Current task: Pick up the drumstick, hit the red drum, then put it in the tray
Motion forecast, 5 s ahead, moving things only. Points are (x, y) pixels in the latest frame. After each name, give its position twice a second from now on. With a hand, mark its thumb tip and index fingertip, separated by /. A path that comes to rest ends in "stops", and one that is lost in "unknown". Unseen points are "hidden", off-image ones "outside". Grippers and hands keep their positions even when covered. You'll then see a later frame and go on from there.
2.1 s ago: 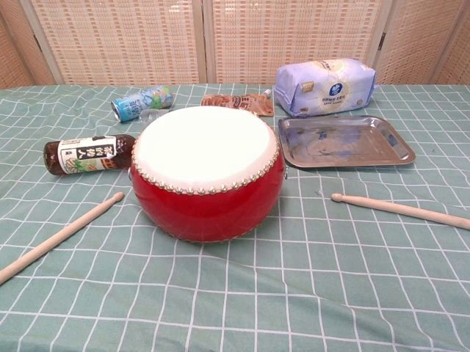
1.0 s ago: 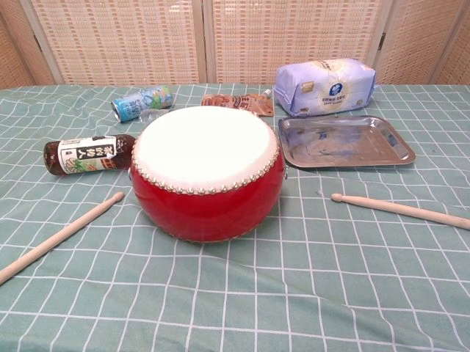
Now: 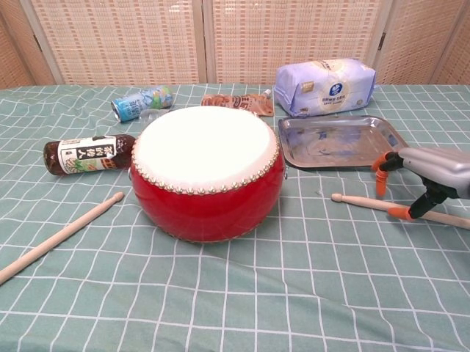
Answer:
wooden drumstick: (406, 210) (405, 210) (393, 176) (403, 126) (411, 129) (404, 142) (413, 148) (399, 149) (387, 174) (399, 176) (405, 146)
right robot hand: (387, 211)/(380, 196) (383, 214)/(377, 205) (379, 176)/(375, 161) (398, 120)/(409, 119) (410, 118)/(405, 114) (398, 129)/(386, 125) (385, 135)/(354, 133) (369, 169)/(372, 164) (358, 199)/(395, 191) (361, 193)/(410, 192) (370, 164)/(417, 165)

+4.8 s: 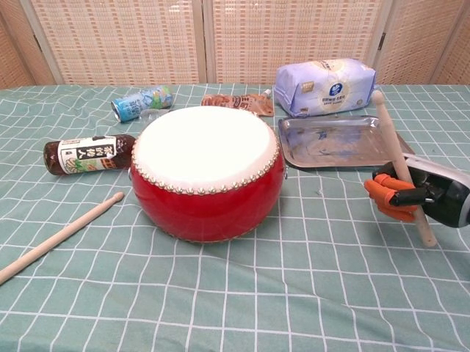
wooden drumstick: (404, 169) (408, 111) (354, 72) (305, 97) (292, 81) (294, 87) (293, 86) (289, 71) (290, 72) (297, 93) (297, 90)
right robot hand: (365, 183)/(413, 188) (377, 136)/(424, 130) (343, 97)/(375, 87) (318, 126)/(322, 107) (300, 113)/(310, 93) (299, 118)/(309, 100) (298, 118)/(308, 100) (289, 103)/(305, 85) (286, 100)/(305, 88) (305, 121)/(313, 105) (300, 120)/(311, 103)

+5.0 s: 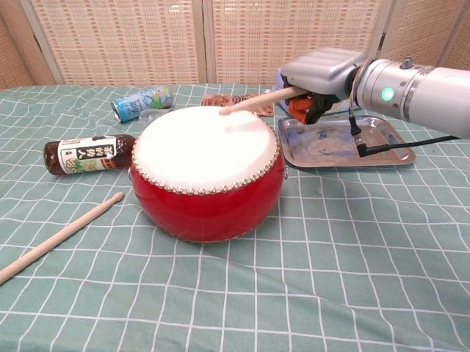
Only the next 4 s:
wooden drumstick: (297, 90) (292, 66) (295, 88) (308, 72) (336, 91) (341, 113) (337, 126) (331, 137) (331, 139)
right robot hand: (300, 120)/(311, 103) (284, 94)/(306, 82) (301, 116)/(311, 101) (306, 97)/(323, 83) (334, 107)/(354, 98) (338, 128)/(349, 120) (341, 134)/(339, 113) (361, 139)/(344, 86) (383, 124)/(363, 73)

